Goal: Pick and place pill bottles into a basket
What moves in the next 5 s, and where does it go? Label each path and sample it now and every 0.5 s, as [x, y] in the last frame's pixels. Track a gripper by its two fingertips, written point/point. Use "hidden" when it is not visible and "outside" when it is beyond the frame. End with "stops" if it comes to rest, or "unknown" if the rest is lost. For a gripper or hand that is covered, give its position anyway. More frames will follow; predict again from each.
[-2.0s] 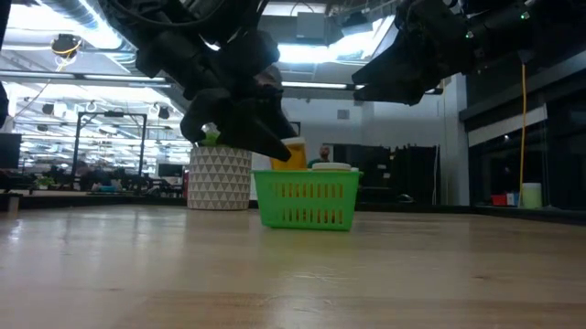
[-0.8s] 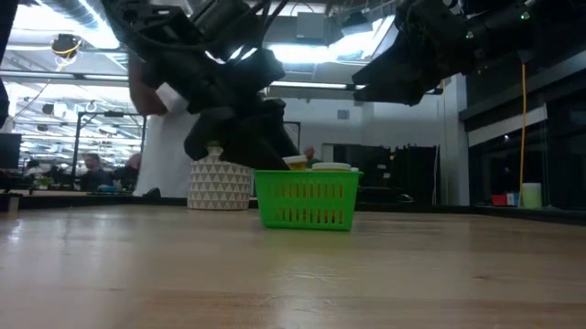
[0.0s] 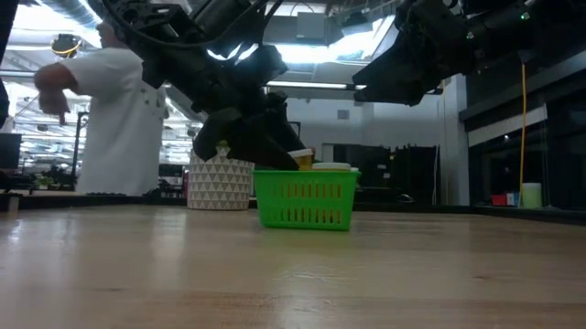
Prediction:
amber pill bottle with white cap: [301, 180] [301, 180] [300, 181] [295, 191] stops
robot's left gripper: [306, 157]/[296, 169] [305, 157]/[296, 169] [305, 158]/[295, 169] [303, 158]/[295, 170] [305, 156]/[296, 168] [305, 153]/[293, 166] [270, 81]/[257, 88] [197, 50]/[189, 46] [175, 89]/[175, 89] [178, 99]/[178, 99] [176, 104]/[176, 104]
robot's right gripper: [352, 81]/[354, 97] [352, 81]/[354, 97] [352, 81]/[354, 97] [352, 81]/[354, 97] [352, 81]/[354, 98] [353, 82]/[354, 98] [355, 90]/[357, 106] [354, 92]/[354, 103] [360, 122]/[361, 130] [360, 147]/[364, 150] [331, 194]/[335, 197]

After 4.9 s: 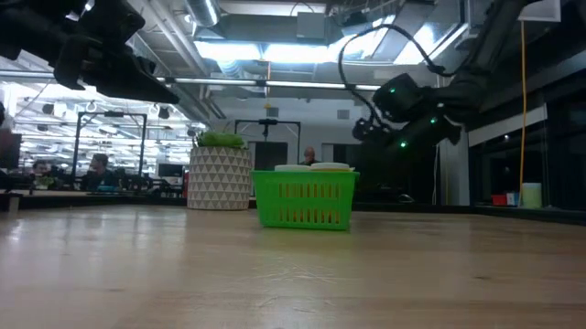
amber pill bottle with white cap: [346, 189] hidden hidden hidden hidden hidden [320, 151] [324, 103] [331, 80] [340, 75] [335, 97]
robot's right gripper: [337, 192]/[343, 193] [318, 188]/[324, 192] [313, 182]/[318, 185] [313, 182]/[317, 185] [314, 183]/[316, 184] [313, 181]/[315, 183] [318, 139]/[318, 144] [327, 79]/[321, 91] [337, 44]/[323, 65] [343, 46]/[330, 63] [338, 68]/[326, 83]

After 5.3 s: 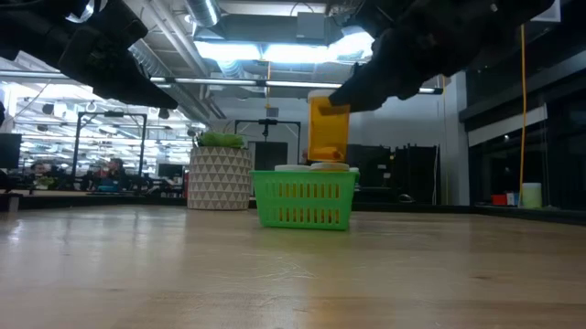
amber pill bottle with white cap: [329, 126] [329, 135] [329, 155] [327, 168] [327, 179] [327, 185] [328, 187] [328, 189] stops
robot's right gripper: [330, 101]/[320, 110] [328, 111]/[319, 119] [331, 130]/[322, 135] [324, 145]/[316, 147] [325, 154]/[317, 155] [324, 162]/[316, 162] [329, 168]/[319, 165] [332, 170]/[320, 167] [343, 162]/[329, 161] [341, 126]/[327, 131] [354, 54]/[351, 58]

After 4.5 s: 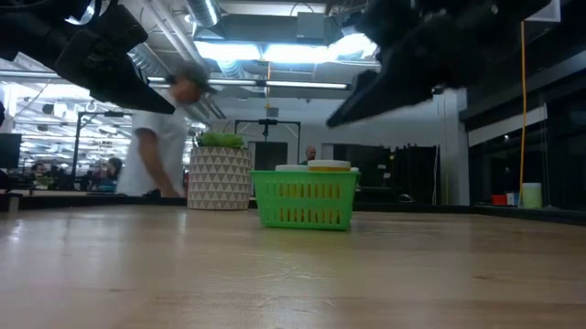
robot's left gripper: [173, 111]/[173, 111] [173, 110]/[173, 110] [155, 93]/[155, 93] [155, 84]/[140, 76] [171, 71]/[135, 51] [188, 59]/[164, 34] [174, 45]/[134, 11] [174, 51]/[136, 14] [130, 62]/[54, 14] outside outside
robot's right gripper: [341, 126]/[327, 131] [354, 54]/[351, 58] [375, 89]/[375, 89] [377, 94]/[377, 94] [377, 94]/[377, 94] [377, 94]/[377, 95] [377, 94]/[377, 95] [377, 94]/[377, 95] [377, 94]/[377, 95] [378, 95]/[377, 96] [390, 81]/[390, 82]

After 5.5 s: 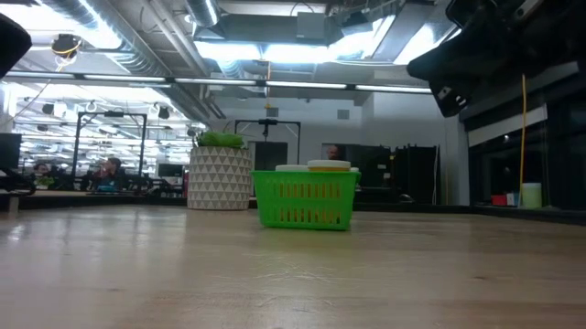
amber pill bottle with white cap: hidden hidden hidden hidden hidden hidden hidden [171, 41] [201, 65] [239, 96] [276, 126]
robot's left gripper: outside outside outside outside outside outside outside outside [270, 80]/[251, 71] [289, 101]/[275, 93] [296, 115]/[283, 109]

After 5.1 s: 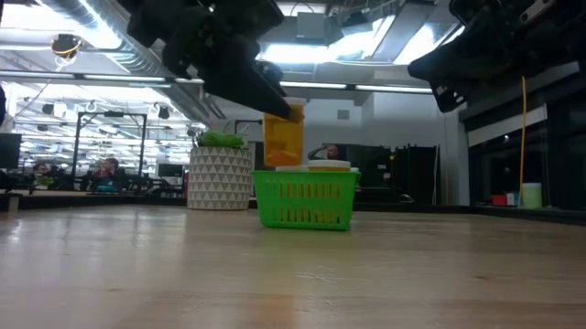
amber pill bottle with white cap: [284, 133] [286, 134] [287, 147] [290, 150] [289, 167] [292, 182] [294, 183] [292, 186] [289, 191] stops
robot's left gripper: [300, 119]/[287, 114] [302, 120]/[291, 115] [302, 134]/[291, 131] [306, 130]/[296, 125] [306, 148]/[296, 145] [307, 166]/[297, 166] [309, 164]/[300, 164] [308, 164]/[302, 168] [308, 155]/[301, 158] [264, 59]/[252, 51] [169, 60]/[169, 60]
robot's right gripper: [410, 67]/[409, 69] [411, 70]/[409, 72] [411, 70]/[409, 71] [411, 70]/[409, 71] [406, 99]/[405, 100] [400, 91]/[398, 93] [400, 91]/[398, 93] [400, 92]/[398, 93] [400, 92]/[398, 93] [391, 73]/[390, 74] [393, 48]/[393, 49]

